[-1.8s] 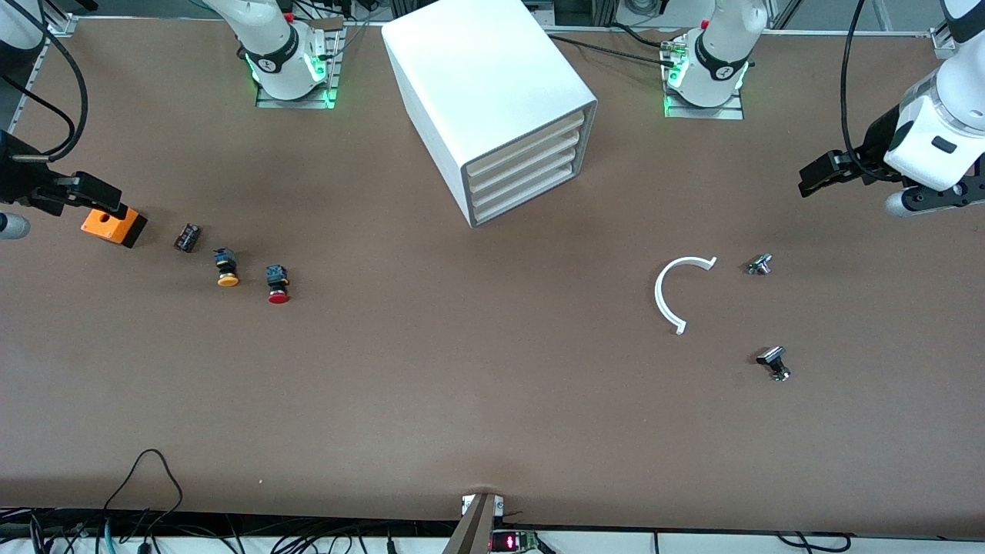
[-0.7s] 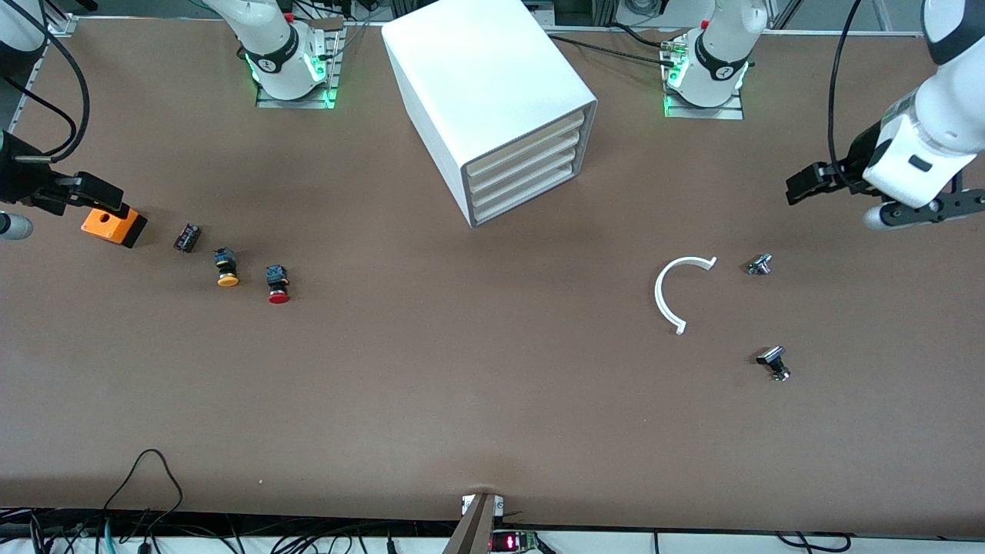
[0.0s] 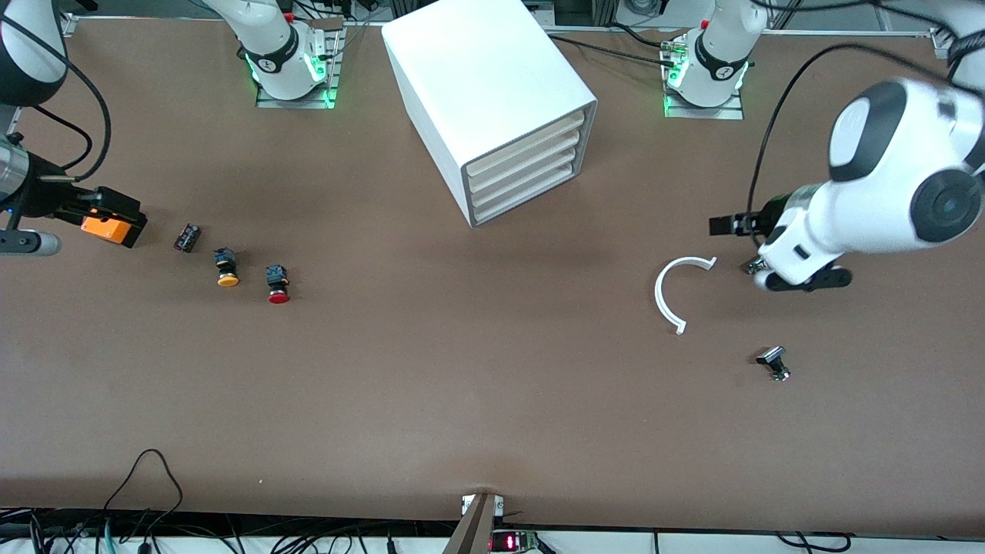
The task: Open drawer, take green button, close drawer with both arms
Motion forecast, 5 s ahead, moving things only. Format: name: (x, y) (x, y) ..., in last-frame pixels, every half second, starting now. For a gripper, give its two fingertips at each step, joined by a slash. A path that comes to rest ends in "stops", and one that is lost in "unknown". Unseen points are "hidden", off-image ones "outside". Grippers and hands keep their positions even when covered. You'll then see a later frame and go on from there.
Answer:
white bottom drawer: (499, 157) (499, 157) (499, 157) (499, 157) (502, 161) (526, 191) (537, 209) stops
green push button: hidden hidden hidden hidden hidden (529, 207) (539, 228) stops
robot's left gripper: (711, 228)/(760, 225) (628, 216)/(660, 217) (563, 190)/(584, 199) (541, 167)/(557, 178) (541, 164)/(546, 168) (575, 220)/(579, 223) (582, 241)/(597, 249) (685, 290)/(712, 308) (807, 239)/(856, 265) (852, 215)/(916, 221) (847, 222)/(910, 225)
robot's right gripper: (84, 220)/(141, 222) (152, 243)/(207, 237) (197, 272)/(248, 260) (262, 287)/(309, 261) (324, 288)/(367, 255) (355, 284)/(394, 249) (402, 274)/(436, 236) (476, 247)/(500, 207) (519, 234)/(531, 193) (519, 244)/(515, 204) (531, 250)/(519, 214)

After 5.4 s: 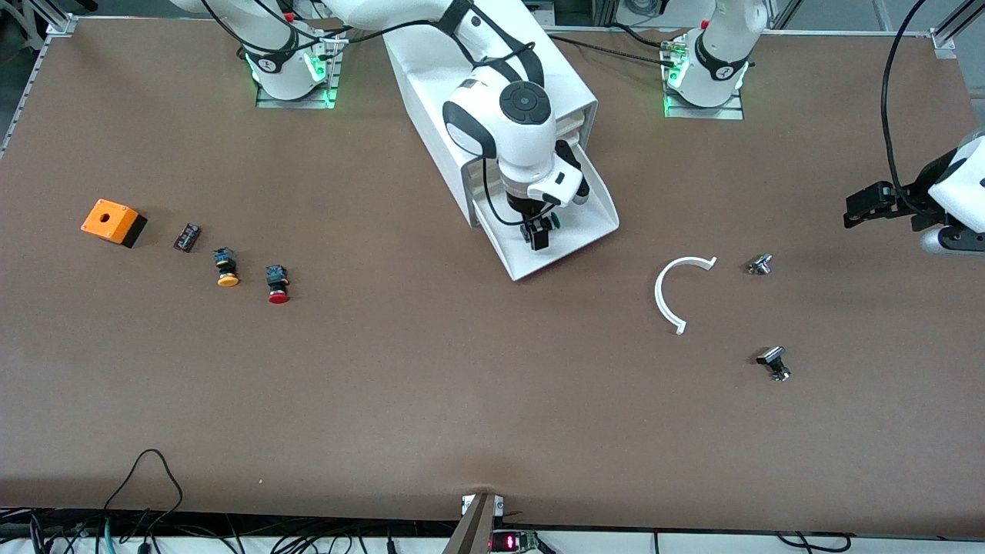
white bottom drawer: (537, 209) (537, 209) (537, 209) (537, 209) (537, 209) (537, 209) (537, 209) (537, 209) (537, 209) (532, 201) (526, 193)
green push button: (539, 228) (539, 228) (539, 228) (540, 226) (543, 223) (546, 220) (488, 255) (424, 293) (359, 331) (352, 328) (346, 323)
robot's left gripper: (848, 222)/(910, 225) (848, 222)/(910, 225) (848, 223)/(910, 225) (848, 223)/(911, 225) (849, 223)/(911, 226) (851, 225)/(913, 227) (828, 236)/(884, 238) (793, 240)/(844, 238) (675, 271)/(719, 255) (604, 312)/(638, 295) (568, 274)/(603, 260)
robot's right gripper: (535, 247)/(521, 211) (537, 245)/(523, 210) (538, 242)/(524, 208) (537, 239)/(526, 213) (536, 235)/(529, 220) (542, 233)/(536, 218) (487, 282)/(486, 264) (430, 311)/(438, 293) (342, 333)/(357, 319) (288, 346)/(304, 333) (305, 337)/(321, 327)

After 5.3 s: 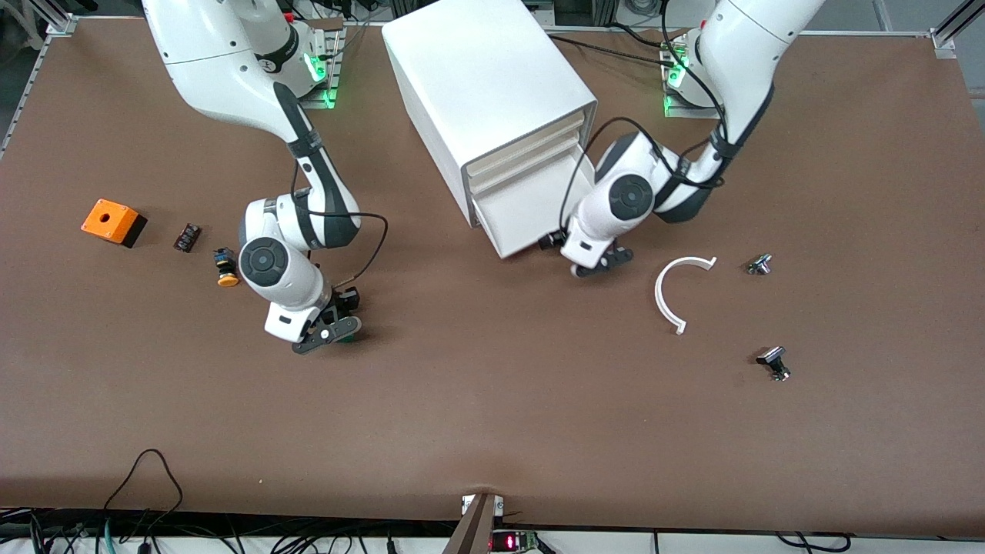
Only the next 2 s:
white bottom drawer: (523, 188) (500, 159) stops
robot's left gripper: (545, 240)/(580, 228) (521, 195)/(557, 184) (539, 218)/(573, 205) (664, 289)/(700, 275) (815, 218)/(869, 217)
robot's right gripper: (329, 321)/(346, 314) (325, 302)/(346, 295) (305, 316)/(347, 302) (294, 310)/(339, 302) (236, 298)/(288, 293)

